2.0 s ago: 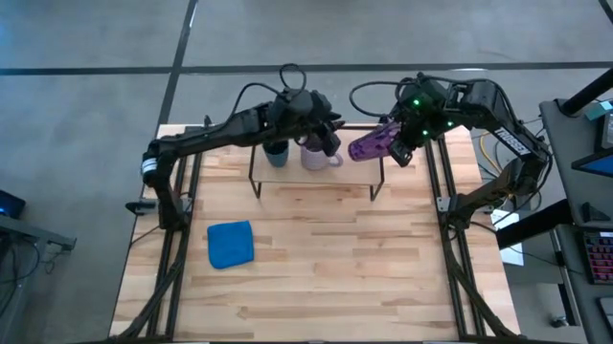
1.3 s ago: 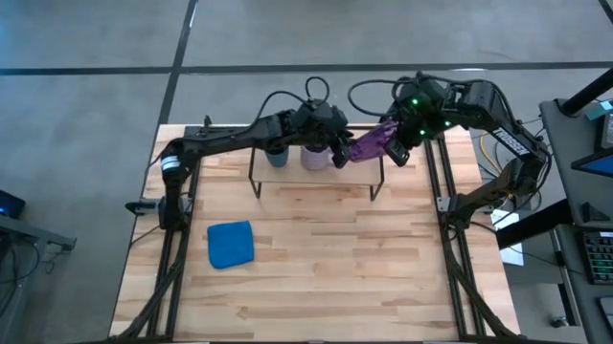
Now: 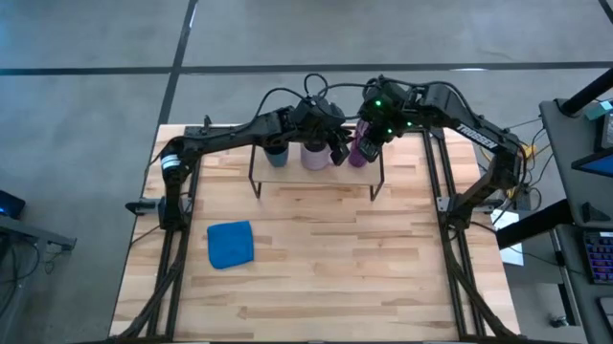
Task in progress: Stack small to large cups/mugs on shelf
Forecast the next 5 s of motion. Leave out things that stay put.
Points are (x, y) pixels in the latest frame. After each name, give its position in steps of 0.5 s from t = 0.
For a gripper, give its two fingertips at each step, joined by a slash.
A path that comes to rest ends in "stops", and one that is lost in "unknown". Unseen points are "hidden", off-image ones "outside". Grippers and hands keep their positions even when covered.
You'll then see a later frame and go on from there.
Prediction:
robot's left gripper: (351, 133)/(354, 137) (350, 131)/(353, 135) (349, 132)/(351, 136) (334, 122)/(337, 127) (305, 110)/(308, 114) (255, 109)/(256, 114) (249, 122)/(250, 128) (229, 115)/(230, 120) (219, 106)/(221, 111) (207, 116)/(209, 121) (199, 143)/(200, 148)
robot's right gripper: (360, 142)/(360, 142) (358, 145)/(359, 144) (355, 144)/(357, 141) (348, 139)/(351, 136) (350, 138)/(351, 135) (370, 158)/(370, 155) (378, 151)/(378, 149) (393, 151)/(394, 148) (340, 146)/(340, 143) (344, 136)/(345, 134) (356, 146)/(356, 143)

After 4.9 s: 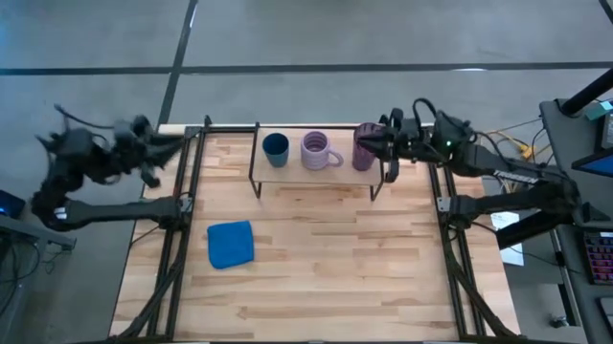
robot's left gripper: (197, 135)/(198, 139) (193, 157)/(193, 162) (207, 167)/(207, 171) (217, 172)/(217, 176) (227, 173)/(227, 177) (240, 183)/(240, 187) (242, 188)/(242, 191) stops
robot's right gripper: (356, 139)/(356, 137) (366, 161)/(366, 159) (376, 183)/(375, 181) (381, 192)/(380, 190) (379, 193)/(379, 192) (377, 197)/(376, 195) (375, 200)/(375, 199) (375, 200)/(375, 199) (375, 200)/(375, 199) (385, 194)/(384, 193) (398, 190)/(397, 188)

